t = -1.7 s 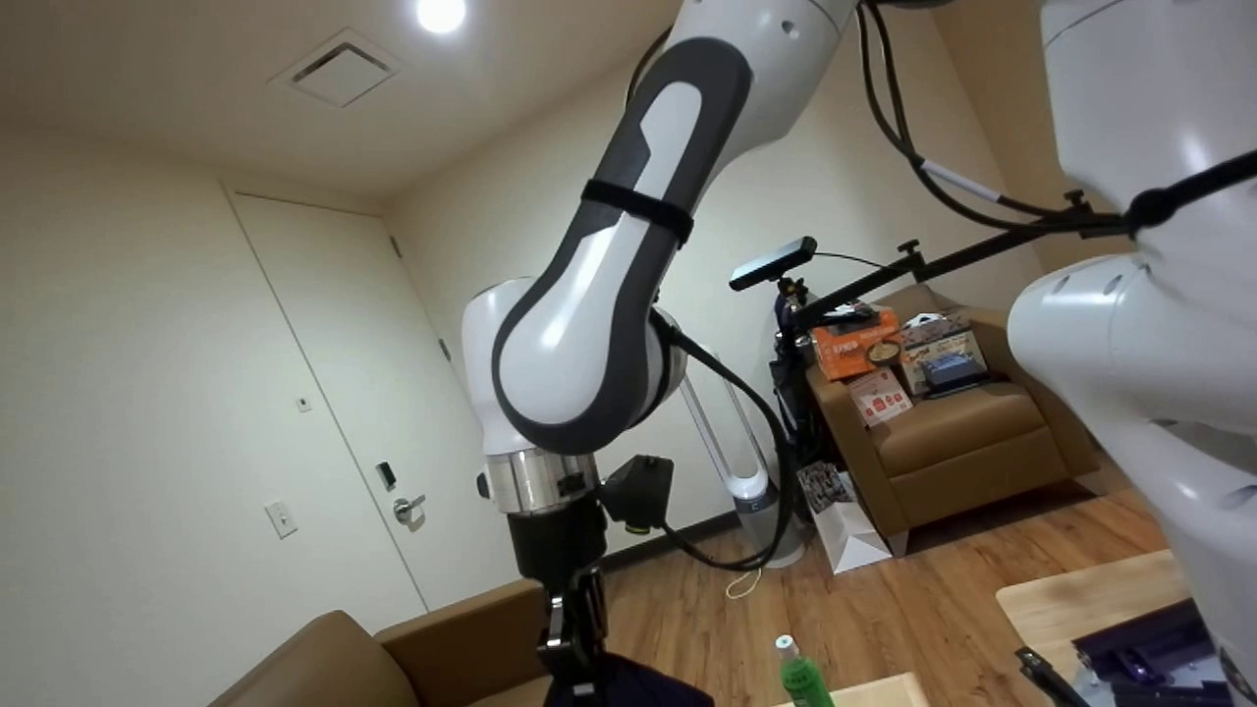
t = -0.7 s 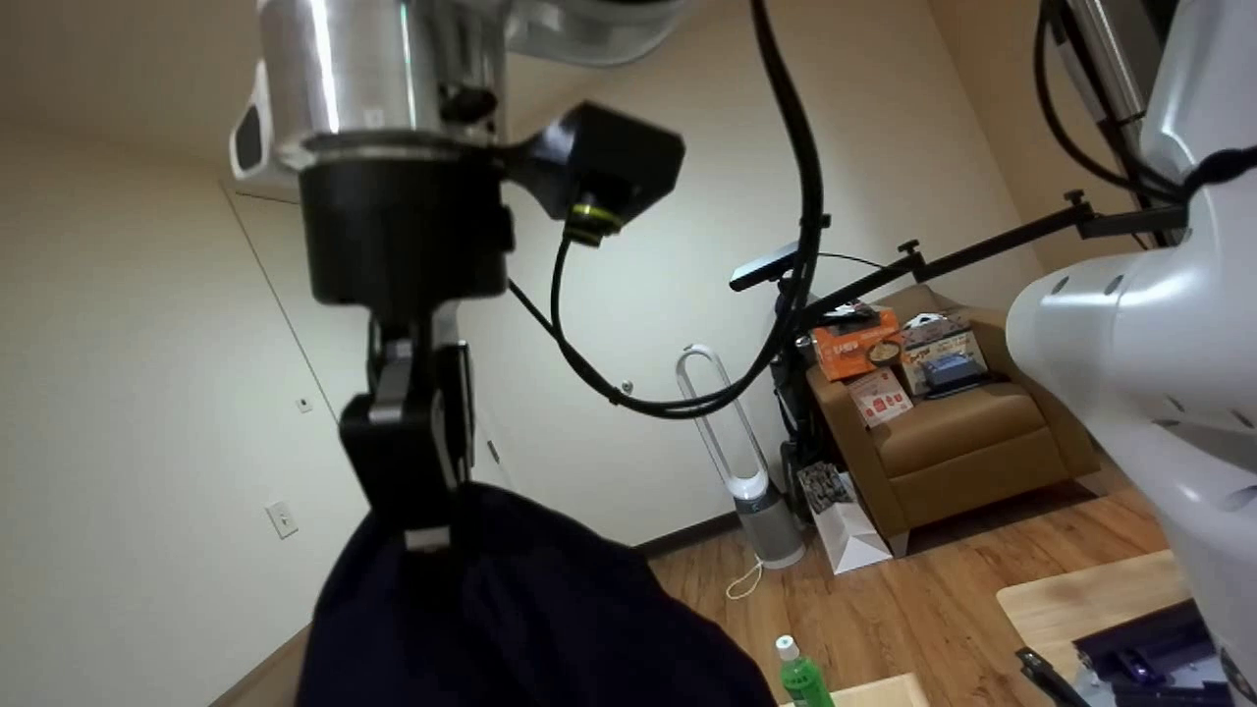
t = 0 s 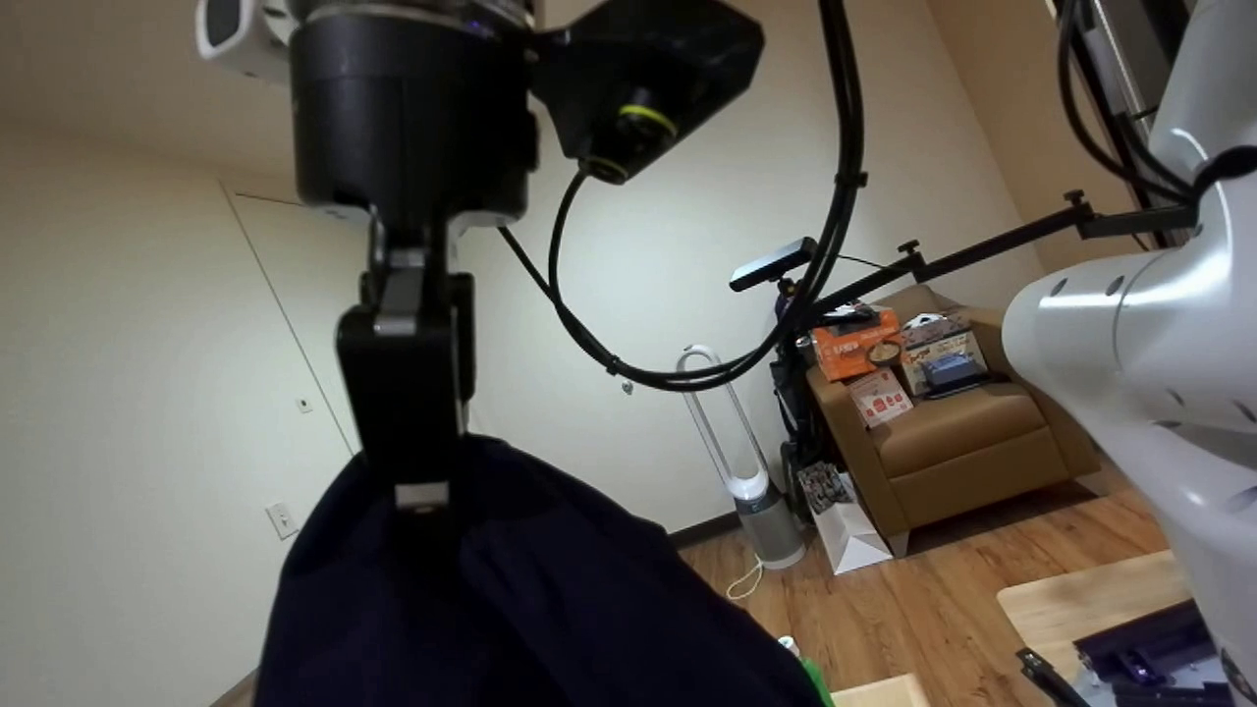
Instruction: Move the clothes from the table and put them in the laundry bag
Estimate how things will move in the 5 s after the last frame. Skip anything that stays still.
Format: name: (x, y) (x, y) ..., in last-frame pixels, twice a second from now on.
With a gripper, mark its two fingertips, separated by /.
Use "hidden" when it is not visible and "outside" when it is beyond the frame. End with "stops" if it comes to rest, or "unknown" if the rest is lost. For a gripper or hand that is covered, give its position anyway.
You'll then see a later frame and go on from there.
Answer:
dark navy garment: (507, 595) (331, 594) (226, 593) hidden hidden hidden hidden hidden hidden hidden hidden
gripper: (432, 545)/(429, 559) (303, 531)/(294, 546) outside outside outside outside outside outside outside outside outside

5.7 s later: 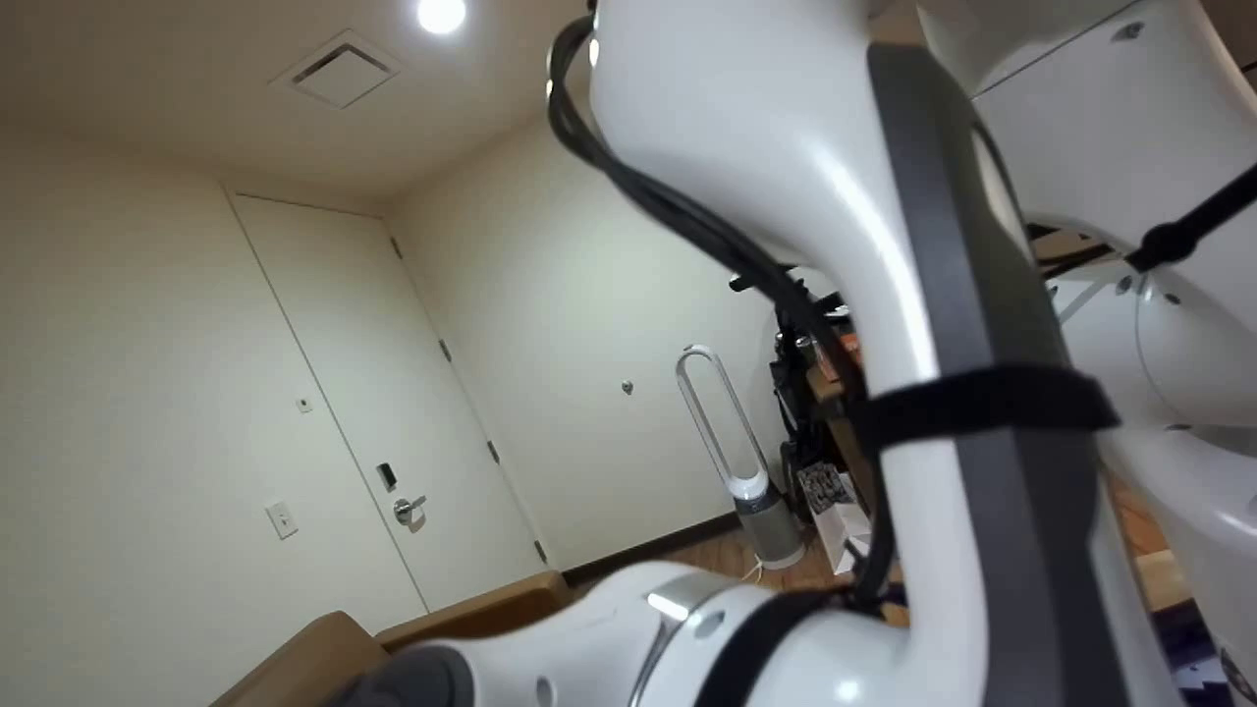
gripper: outside outside outside outside outside outside outside outside outside outside (677, 704)/outside

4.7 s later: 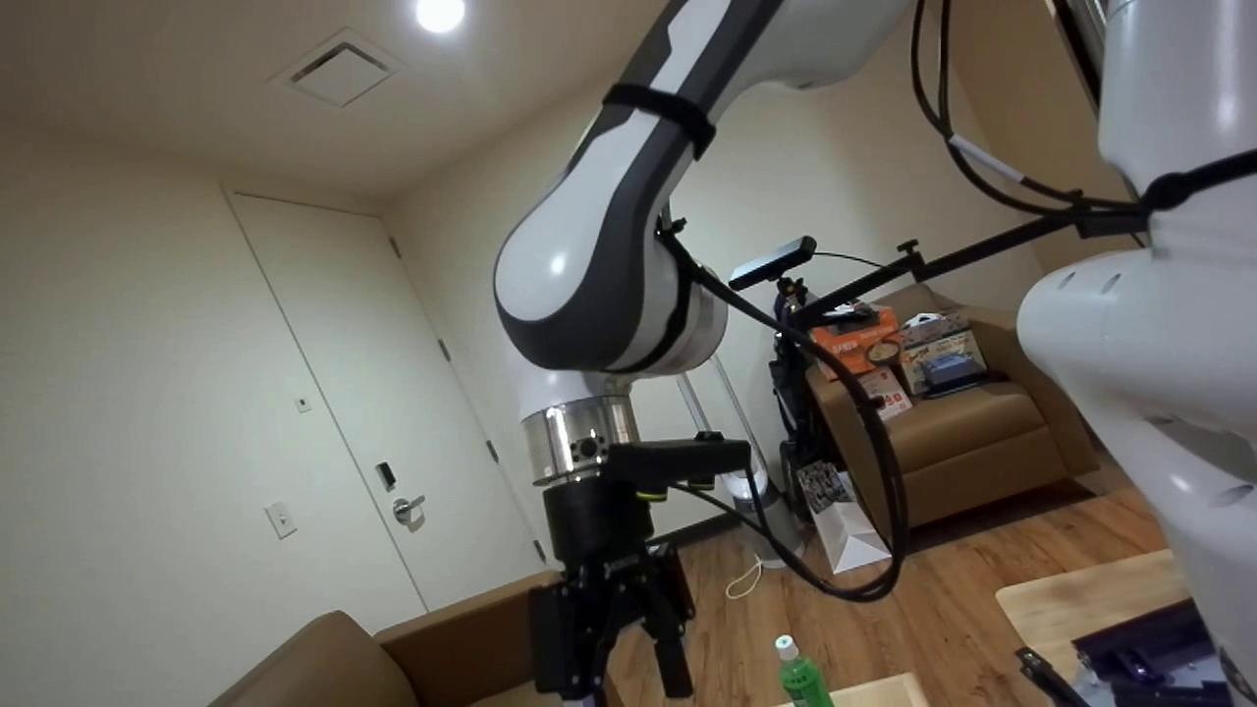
gripper: (680, 697)/outside outside outside outside outside outside outside outside outside outside outside

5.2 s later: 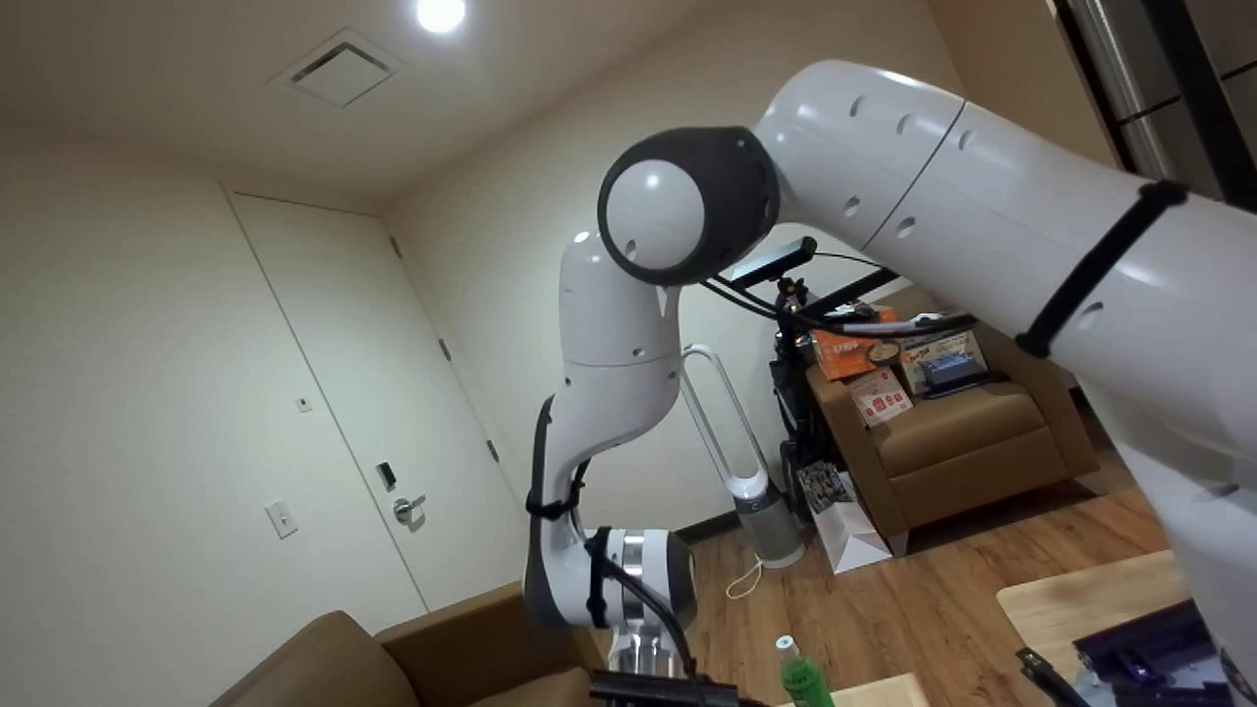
gripper: outside outside outside outside outside (579, 705)/outside (638, 646)/outside (655, 663)/outside (674, 674)/outside (654, 654)/outside (669, 663)/outside

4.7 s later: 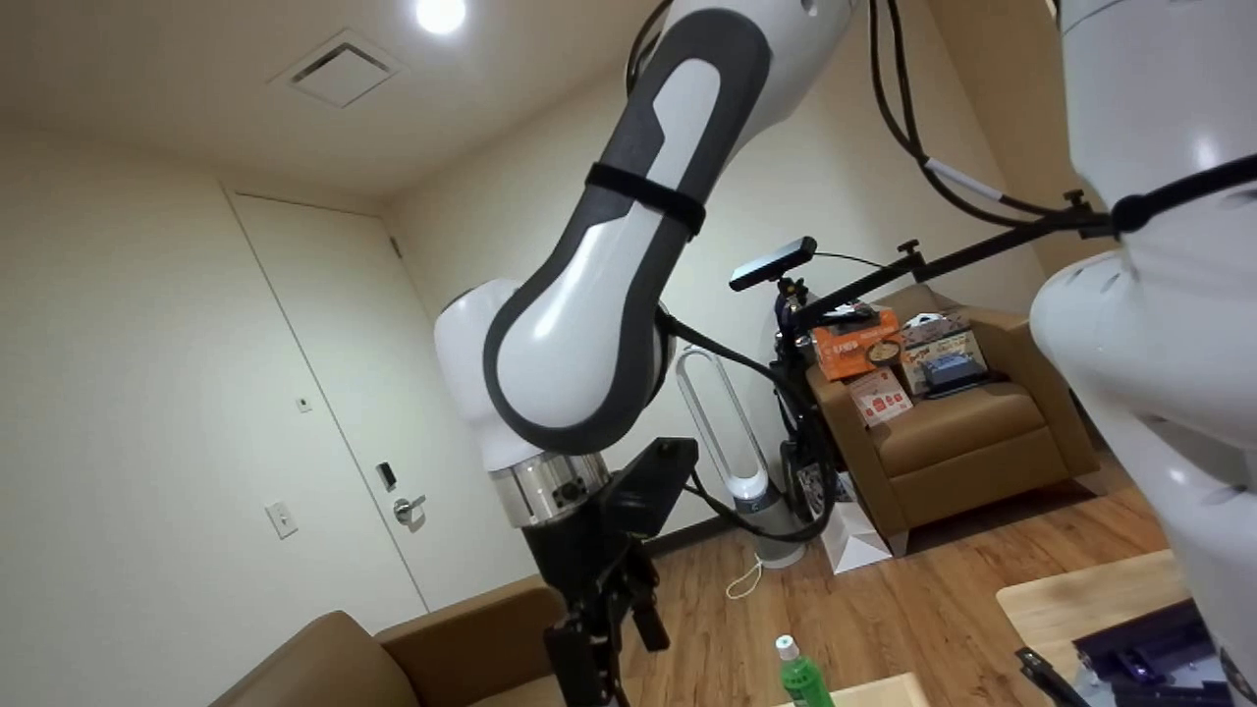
gripper: (660, 649)/outside (669, 664)/outside (710, 695)/outside outside outside outside outside outside outside outside outside

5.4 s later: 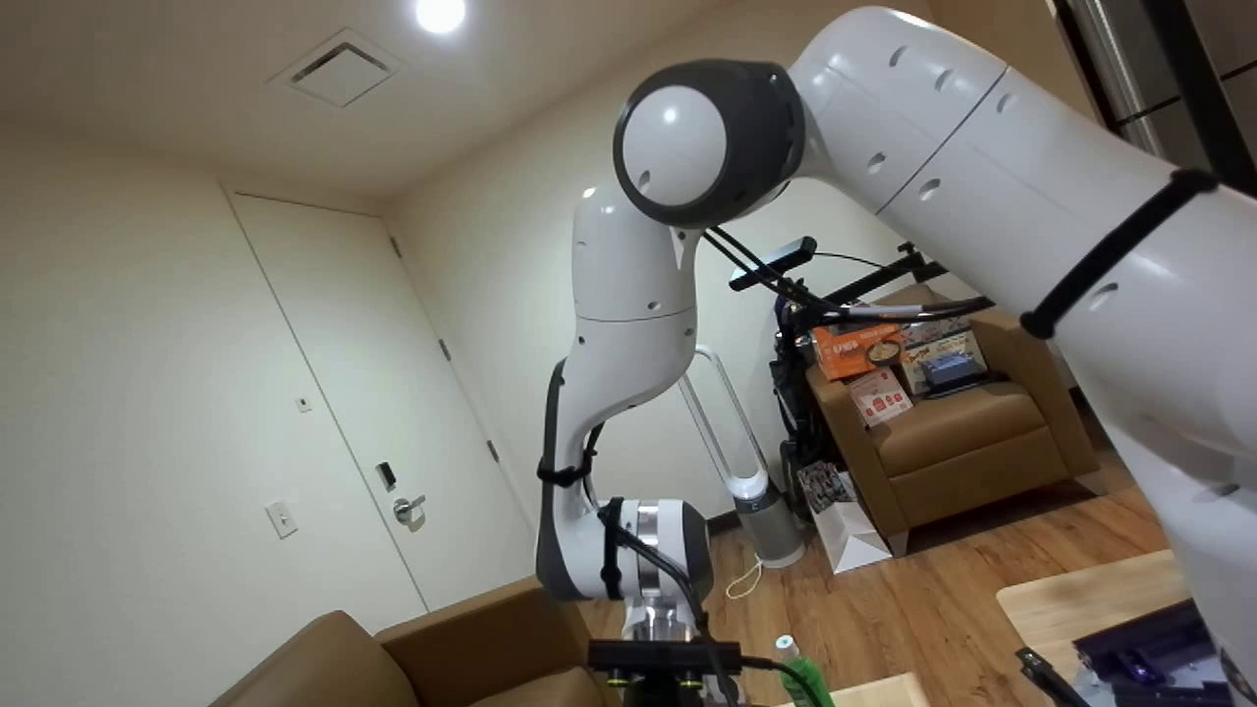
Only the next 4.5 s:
gripper: outside outside outside outside outside outside outside outside (747, 704)/outside outside

